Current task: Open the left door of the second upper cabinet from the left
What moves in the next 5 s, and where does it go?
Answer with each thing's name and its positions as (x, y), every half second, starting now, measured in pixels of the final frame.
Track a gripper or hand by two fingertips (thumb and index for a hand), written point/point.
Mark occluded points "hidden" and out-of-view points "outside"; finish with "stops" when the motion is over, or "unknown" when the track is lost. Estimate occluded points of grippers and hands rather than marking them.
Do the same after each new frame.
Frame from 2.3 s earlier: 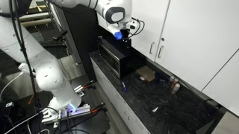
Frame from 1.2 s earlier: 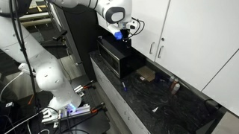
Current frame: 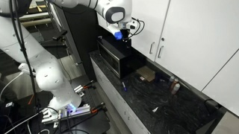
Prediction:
gripper: (128, 49)/(122, 43) (128, 49)/(122, 43) (128, 49)/(122, 43) (128, 49)/(122, 43) (128, 49)/(122, 43) (128, 49)/(122, 43) (128, 49)/(122, 43) (130, 50)/(124, 44) (136, 51)/(130, 45) (142, 51)/(135, 46) (146, 50)/(139, 45)

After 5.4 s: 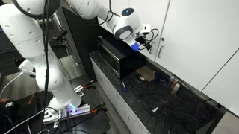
gripper: (149, 49)/(142, 44) (149, 50)/(142, 45) (149, 49)/(142, 44) (151, 49)/(144, 45) (154, 49)/(145, 45) (156, 49)/(147, 45) (155, 49)/(149, 46) (153, 48)/(151, 47) (152, 48)/(152, 47) (151, 48)/(150, 48) (148, 49)/(147, 49)

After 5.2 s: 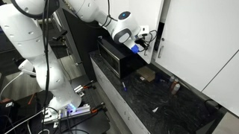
white cabinet door with metal handle: (144, 26) (142, 26) (140, 27) (135, 27) (130, 28) (126, 27) stops
human hand: (7, 100)/(10, 99) outside outside outside outside outside outside outside outside (45, 29)/(48, 30) (50, 27)/(53, 28)
gripper: (147, 49)/(146, 49) (144, 50)/(143, 49) (140, 50)/(140, 50) (133, 51)/(133, 50) (125, 50)/(125, 50) (121, 50)/(120, 49) (118, 50)/(116, 48) (116, 48)/(111, 45) (112, 49)/(106, 44) (110, 50)/(105, 45) (113, 53)/(109, 46)

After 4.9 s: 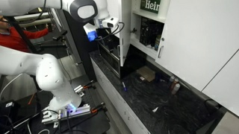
white cabinet door with metal handle: (125, 27) (125, 27) (125, 27) (125, 27) (125, 27) (125, 27) (125, 27) (121, 26) (116, 26) (112, 24) (110, 23)
human hand: (50, 27)/(53, 28) outside outside (38, 17)/(36, 15) outside outside outside outside (55, 33)/(56, 35) (55, 33)/(56, 36) (56, 32)/(57, 34)
gripper: (112, 52)/(107, 46) (121, 58)/(116, 48) (142, 60)/(141, 46) (150, 45)/(150, 31) (142, 42)/(141, 29) (133, 39)/(132, 27) (127, 39)/(126, 28) (122, 41)/(121, 29) (116, 42)/(114, 31) (123, 48)/(120, 37) (130, 56)/(125, 47)

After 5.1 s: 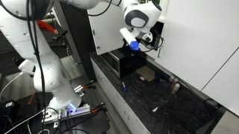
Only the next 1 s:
gripper: (130, 57)/(124, 48) (131, 56)/(121, 51) (131, 52)/(122, 47)

